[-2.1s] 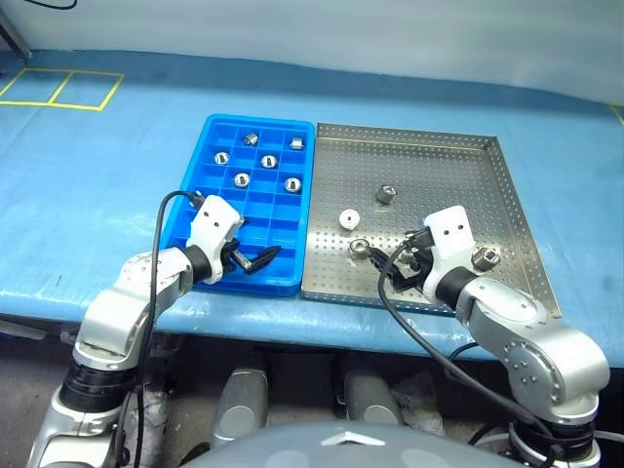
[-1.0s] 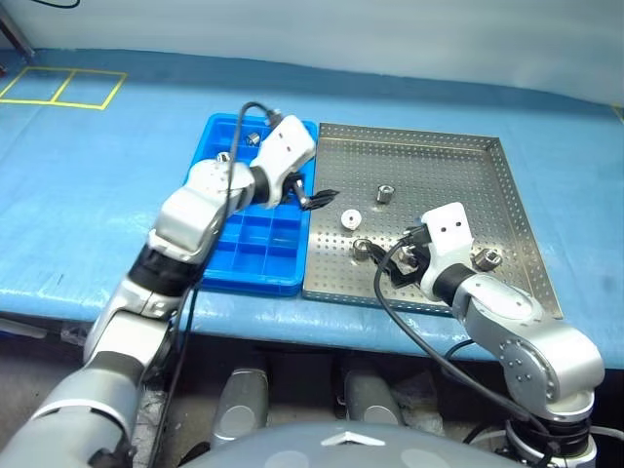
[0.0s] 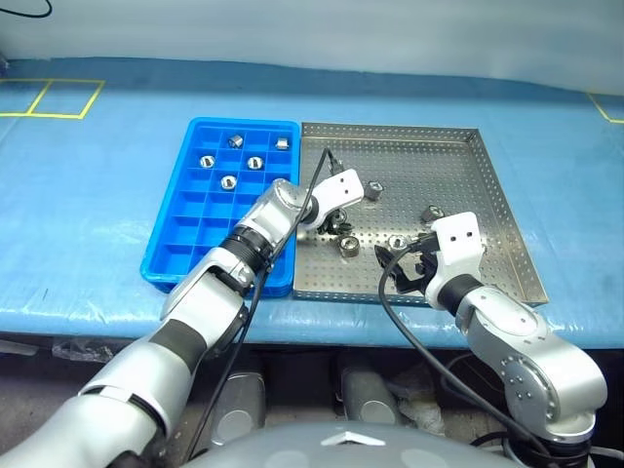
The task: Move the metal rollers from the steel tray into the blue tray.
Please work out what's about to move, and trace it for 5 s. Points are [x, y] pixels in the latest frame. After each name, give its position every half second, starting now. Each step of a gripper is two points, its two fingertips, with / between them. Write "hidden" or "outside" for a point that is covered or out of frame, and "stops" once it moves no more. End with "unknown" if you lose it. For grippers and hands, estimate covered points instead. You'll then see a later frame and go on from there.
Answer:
metal roller: [337, 217] [302, 179] [259, 176] [229, 184] [213, 195] hidden [194, 203] [189, 205] [187, 206] hidden [220, 196]
metal roller: [349, 247] [350, 247] hidden hidden hidden [364, 249] [352, 246] [341, 236] [301, 202] [217, 208] [223, 216]
metal roller: [397, 245] hidden hidden hidden [414, 254] hidden [398, 246] [394, 244] [397, 245] [414, 254] [417, 256]
metal roller: [474, 250] [474, 250] [480, 255] [488, 261] [492, 263] [489, 260] [474, 251] [470, 247] [472, 250] [493, 263] [497, 267]
metal roller: [432, 214] [434, 215] [441, 219] [449, 224] [453, 226] [449, 224] [434, 216] [430, 214] [433, 216] [454, 226] [458, 229]
metal roller: [373, 190] [373, 191] [381, 193] [389, 195] [392, 196] [390, 195] [375, 191] [370, 190] [373, 190] [394, 196] [398, 197]
left gripper: [341, 209]/[352, 228] [299, 171]/[317, 182] [254, 169]/[274, 175] [221, 178]/[241, 180] [213, 182]/[245, 186] [293, 175]/[331, 201] [348, 215]/[363, 246] [341, 223]/[350, 245] [296, 193]/[313, 207] [208, 204]/[232, 209] [215, 211]/[238, 218]
right gripper: [374, 246]/[418, 233] [353, 242]/[396, 225] [323, 245]/[362, 220] [301, 251]/[335, 220] [297, 253]/[330, 222] [336, 256]/[373, 232] [370, 266]/[413, 250] [368, 263]/[412, 248] [337, 253]/[377, 230] [284, 257]/[315, 223] [280, 262]/[311, 229]

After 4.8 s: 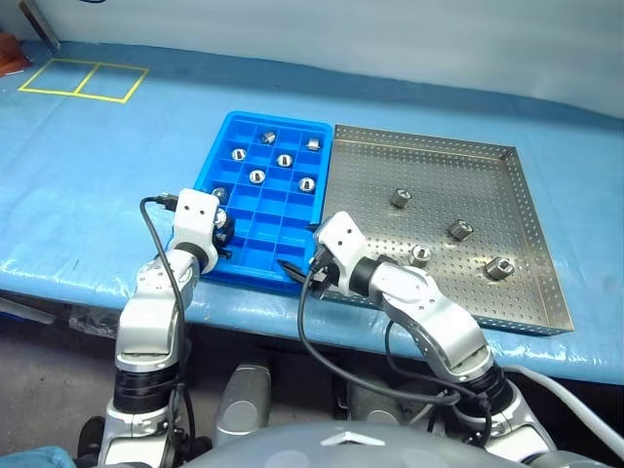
metal roller: [220, 196] hidden hidden [173, 212] [163, 216] [149, 223] [148, 224] [153, 222] [163, 218] [196, 205] [229, 192]
metal roller: [218, 218] [230, 214] hidden [196, 244] [191, 248] [178, 254] [178, 254] [182, 252] [191, 248] [220, 237] [249, 226]
metal roller: [419, 256] [414, 254] [412, 253] [394, 245] [373, 238] [363, 235] [362, 236] [362, 223] [333, 184] [258, 211] [183, 239]
metal roller: [499, 268] [494, 264] [491, 261] [469, 247] [447, 234] [433, 227] [433, 227] [437, 229] [446, 235] [477, 256] [508, 276]
metal roller: [460, 230] [454, 227] [452, 225] [429, 214] [406, 205] [392, 201] [392, 201] [396, 201] [405, 206] [438, 220] [470, 235]
metal roller: [401, 198] [395, 196] [391, 195] [370, 191] [346, 186] hidden [332, 184] [335, 184] hidden hidden [410, 201]
left gripper: [210, 214]/[233, 220] [222, 207]/[245, 215] [278, 163]/[312, 180] [335, 162]/[364, 181] [347, 174]/[369, 190] [336, 175]/[358, 191] [364, 203]/[389, 228] [365, 211]/[377, 234] [331, 176]/[350, 190] [253, 205]/[275, 213] [175, 235]/[199, 236]
right gripper: [277, 260]/[307, 226] [286, 263]/[317, 232] [308, 258]/[343, 231] [333, 258]/[374, 238] [348, 259]/[392, 244] [347, 258]/[390, 243] [345, 254]/[388, 239] [341, 256]/[384, 239] [326, 256]/[367, 236] [296, 265]/[330, 236] [266, 273]/[293, 236]

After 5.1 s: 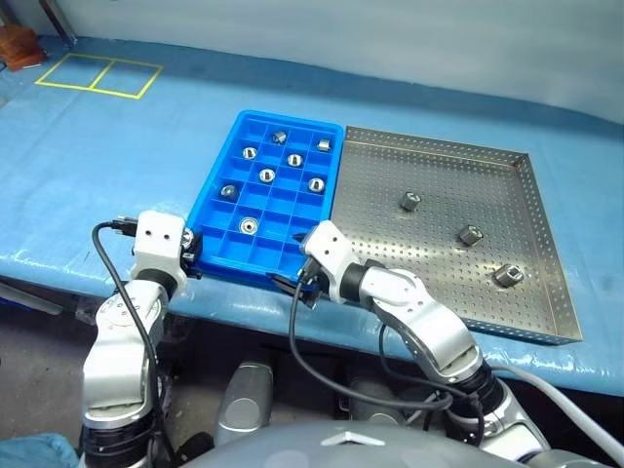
metal roller: [229, 192] [224, 193] [224, 193] [216, 197] [208, 201] [204, 202] [203, 202] [212, 198] [220, 195] [226, 194] [225, 194]
metal roller: [249, 226] [245, 227] [245, 227] [238, 230] [230, 233] [227, 234] [226, 235] [234, 232] [241, 230] [246, 228] [246, 228]
metal roller: [184, 238] [206, 242] hidden [202, 246] [195, 250] [192, 252] [191, 253] [198, 249] [205, 245] stops
metal roller: [508, 276] [504, 272] [504, 272] hidden [489, 258] hidden [406, 198] [325, 195] [291, 194] [281, 194] [278, 205]
metal roller: [470, 235] [466, 233] [466, 233] [459, 228] [449, 223] [446, 222] hidden [455, 227] [464, 232] [471, 235] [475, 238]
metal roller: [410, 201] [406, 200] [407, 200] [399, 197] [388, 194] [385, 193] [384, 194] hidden [403, 199] [409, 201] [409, 201]
left gripper: [175, 234]/[201, 234] [185, 224]/[225, 227] [216, 200]/[264, 207] [279, 211]/[319, 231] [283, 213]/[322, 232] [285, 220]/[321, 242] [278, 226]/[312, 255] [260, 240]/[294, 267] [247, 246]/[283, 272] [242, 243]/[279, 269] [250, 236]/[286, 263]
right gripper: [266, 273]/[293, 236] [273, 273]/[301, 238] [325, 205]/[363, 187] [495, 198]/[549, 205] [480, 244]/[522, 251] [469, 244]/[499, 246] [395, 198]/[417, 190] [315, 199]/[335, 187] [281, 200]/[300, 186] [274, 193]/[298, 179] [317, 184]/[353, 174]

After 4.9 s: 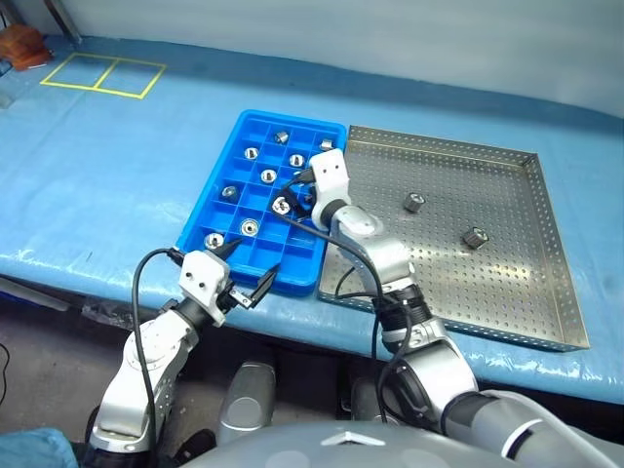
metal roller: [230, 193] [210, 198] [203, 200] [205, 200] [209, 199] [220, 196] [227, 193] [225, 194] [213, 198] stops
metal roller: [250, 227] [233, 232] [226, 234] [228, 234] [230, 232] [240, 230] [247, 228] [245, 229] [234, 231] stops
metal roller: [214, 241] [197, 248] [191, 252] hidden hidden [208, 244] [212, 242] hidden [196, 249] stops
metal roller: [282, 205] [264, 204] [257, 208] [259, 207] [264, 204] [276, 204] [283, 204] [281, 204] [269, 204] stops
metal roller: [475, 238] hidden [446, 221] [401, 212] [346, 199] [297, 216] [300, 234] [302, 238] [291, 238] stops
metal roller: [413, 202] [393, 197] [387, 194] [388, 195] [392, 196] [403, 199] [410, 201] hidden [394, 196] stops
left gripper: [242, 239]/[279, 264] [275, 229]/[309, 259] [285, 227]/[317, 259] [268, 229]/[302, 258] [244, 232]/[281, 256] [230, 239]/[269, 261] [229, 237]/[268, 258] [234, 221]/[274, 242] [262, 221]/[298, 247] [274, 225]/[309, 254] [276, 225]/[311, 252]
right gripper: [281, 188]/[314, 174] [425, 177]/[470, 179] [429, 206]/[464, 204] [388, 208]/[416, 202] [335, 204]/[356, 192] [289, 222]/[307, 208] [278, 235]/[309, 214] [340, 187]/[383, 177] [378, 185]/[417, 181] [375, 187]/[410, 184] [384, 195]/[406, 191]

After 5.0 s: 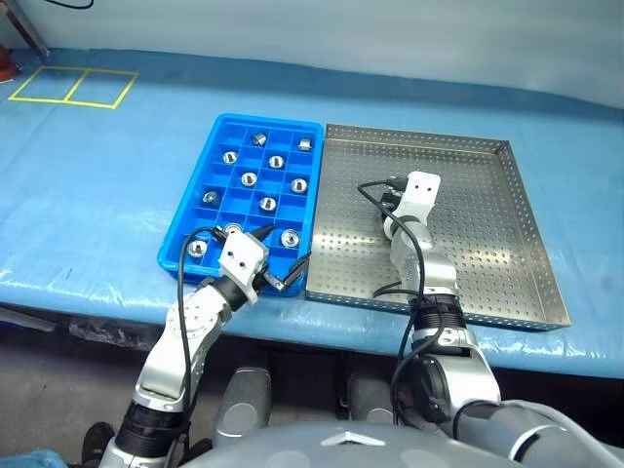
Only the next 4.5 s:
metal roller: [211, 198] [212, 197] [221, 195] [233, 192] [237, 192] [231, 193] [211, 199] [203, 202] stops
metal roller: [232, 232] [234, 231] [242, 229] [253, 227] [255, 227] [251, 228] [234, 233] [225, 235] stops
metal roller: [197, 249] [198, 248] [206, 244] [217, 240] [220, 240] hidden hidden hidden [188, 254] [188, 254]
metal roller: [268, 204] [270, 204] [278, 203] [289, 203] [292, 203] [286, 203] [268, 205] [259, 206] stops
metal roller: [290, 238] [290, 238] hidden hidden hidden [305, 238] [290, 239] [283, 239] stops
metal roller: [394, 197] [352, 190] [272, 229] [259, 241] [269, 253] [266, 255] [251, 258] [244, 260] stops
left gripper: [276, 225]/[311, 252] [263, 227]/[300, 253] [220, 239]/[259, 262] [210, 242]/[251, 263] [217, 236]/[260, 257] [221, 215]/[265, 233] [192, 195]/[239, 201] [159, 200]/[207, 195] [142, 203]/[190, 196] [146, 200]/[193, 194]
right gripper: [384, 195]/[406, 191] [341, 194]/[364, 184] [264, 236]/[282, 222] [251, 249]/[268, 233] [258, 256]/[286, 232] [282, 218]/[318, 196] [384, 197]/[429, 194] [446, 217]/[490, 228] [434, 210]/[479, 220] [430, 210]/[475, 218]

